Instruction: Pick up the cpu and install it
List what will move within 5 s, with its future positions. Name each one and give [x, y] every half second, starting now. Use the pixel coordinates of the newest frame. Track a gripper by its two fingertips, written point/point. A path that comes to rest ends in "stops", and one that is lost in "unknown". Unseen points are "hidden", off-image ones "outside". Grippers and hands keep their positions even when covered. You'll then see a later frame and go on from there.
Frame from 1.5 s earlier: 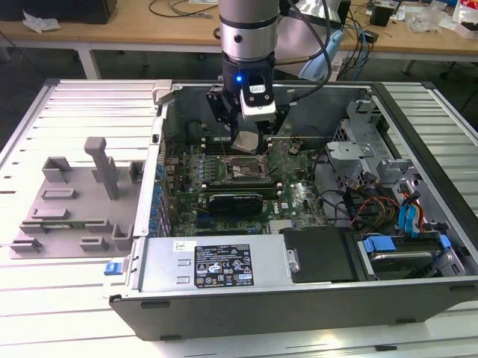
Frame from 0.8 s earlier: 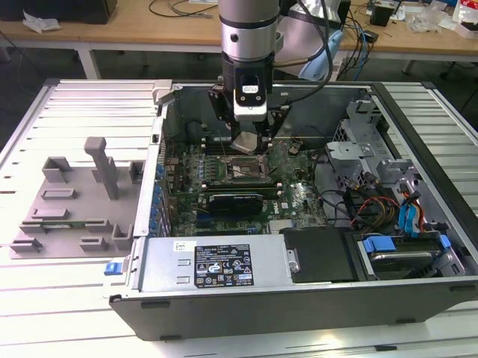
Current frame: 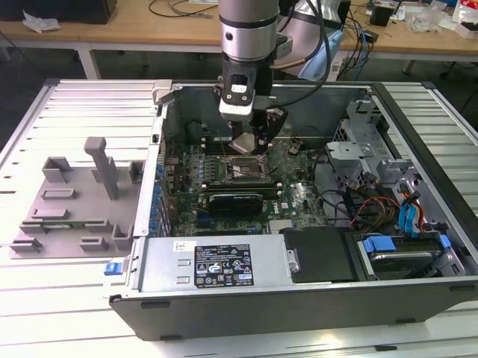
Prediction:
gripper: [258, 153]/[239, 142] [256, 154]/[240, 142] [255, 156]/[241, 142] [253, 157]/[242, 142] [251, 158]/[243, 143] [249, 159]/[244, 143] [248, 159]/[244, 143] [251, 161]/[247, 145] [251, 161]/[247, 145] stops

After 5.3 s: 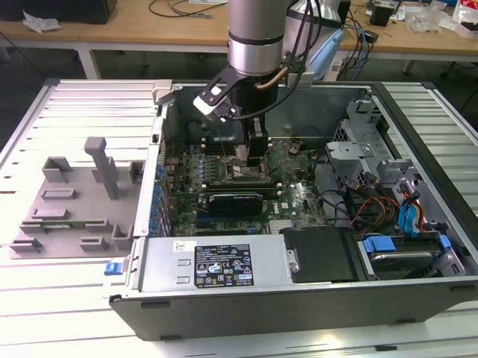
square silver CPU: [248, 153] [248, 158] [248, 160] [248, 160] [248, 161] [246, 162] [246, 163] stops
gripper: [253, 166]/[249, 150] [252, 171]/[249, 155] [252, 171]/[249, 155] [251, 172]/[249, 156] [250, 173]/[248, 158] [250, 173]/[248, 158] [250, 175]/[248, 160] [249, 177]/[247, 162] stops

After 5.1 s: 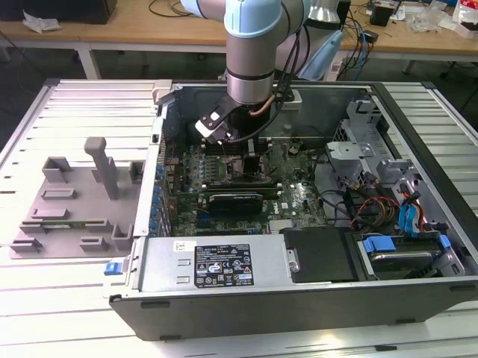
gripper: [248, 180]/[246, 164] [248, 180]/[246, 164] [248, 179]/[246, 162] [248, 178]/[246, 161] [248, 178]/[246, 161] [248, 177]/[246, 160] [249, 176]/[246, 158] [248, 175]/[246, 160] [248, 173]/[247, 162] [247, 168]/[247, 168] [248, 168]/[248, 168]

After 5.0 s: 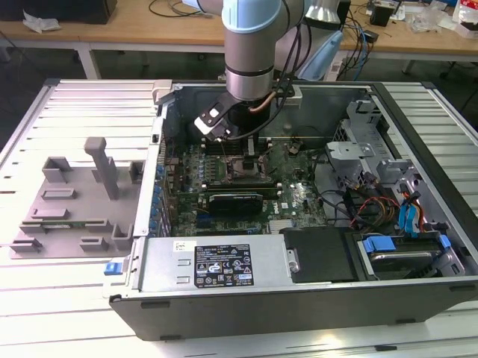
gripper: [248, 168]/[248, 168] [248, 169]/[248, 168] [247, 169]/[247, 168] [246, 167]/[246, 167] [246, 167]/[246, 166] [247, 163]/[247, 163] [247, 159]/[247, 159] [245, 160]/[245, 160] [245, 160]/[245, 160] [247, 155]/[247, 154] [247, 154]/[247, 154]

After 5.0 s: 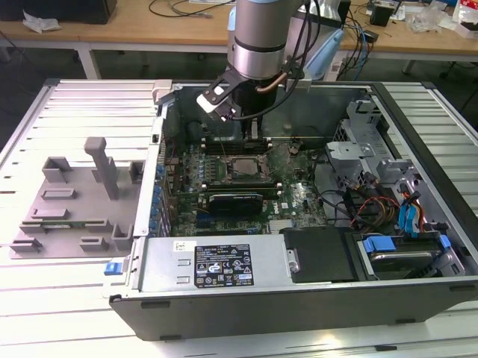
gripper: [247, 154]/[247, 154] [247, 154]/[247, 154] [247, 154]/[247, 154] [248, 148]/[248, 148] [248, 143]/[248, 143] [252, 143]/[252, 142] [262, 143]/[262, 142] [275, 143]/[275, 143] [297, 143]/[297, 142] [301, 143]/[301, 142] [301, 144]/[301, 144]

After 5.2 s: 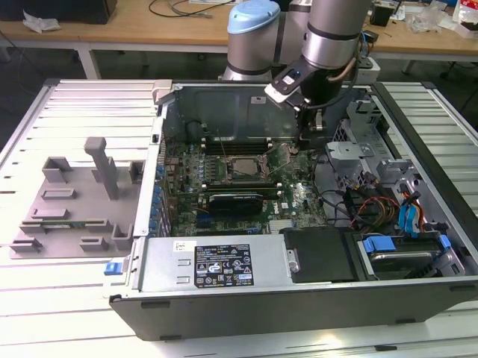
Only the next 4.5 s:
metal CPU socket retention plate: [277, 158] [277, 158] [277, 158] [277, 158] [277, 158] [274, 156] [268, 154] [265, 153] [260, 155] [250, 163]
gripper: [300, 147]/[300, 146] [298, 153]/[298, 153] [297, 157]/[297, 157] [297, 157]/[297, 157] [293, 157]/[293, 157] [290, 157]/[290, 157] [281, 154]/[281, 154] [276, 153]/[276, 153] [266, 151]/[266, 150] [264, 150]/[264, 149]

